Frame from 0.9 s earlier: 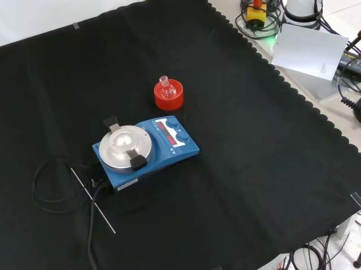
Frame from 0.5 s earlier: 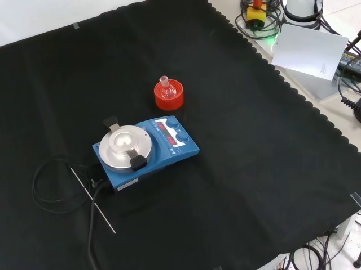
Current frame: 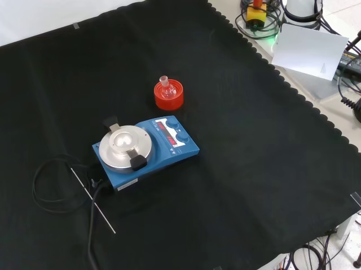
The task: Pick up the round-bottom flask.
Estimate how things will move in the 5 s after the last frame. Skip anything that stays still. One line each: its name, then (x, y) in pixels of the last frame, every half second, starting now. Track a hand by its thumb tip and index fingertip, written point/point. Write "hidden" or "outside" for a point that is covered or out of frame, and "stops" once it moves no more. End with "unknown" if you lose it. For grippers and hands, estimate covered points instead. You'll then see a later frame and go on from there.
white five-fingered robot hand: outside outside (168, 7)/(143, 2) (165, 26)/(138, 21) (162, 53)/(133, 48) (165, 65)/(138, 62) (170, 75)/(144, 74) (172, 78)/(146, 78) (173, 81)/(149, 81) (174, 83)/(151, 84) (173, 83)/(154, 83)

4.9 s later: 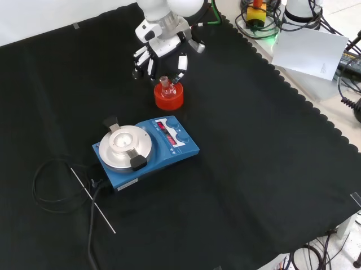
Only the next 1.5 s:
small glass round-bottom flask: (168, 89) (168, 89) (167, 88) (161, 79)
white five-fingered robot hand: (173, 83)/(154, 83) (172, 83)/(154, 83) (171, 83)/(154, 82) (167, 74)/(150, 72)

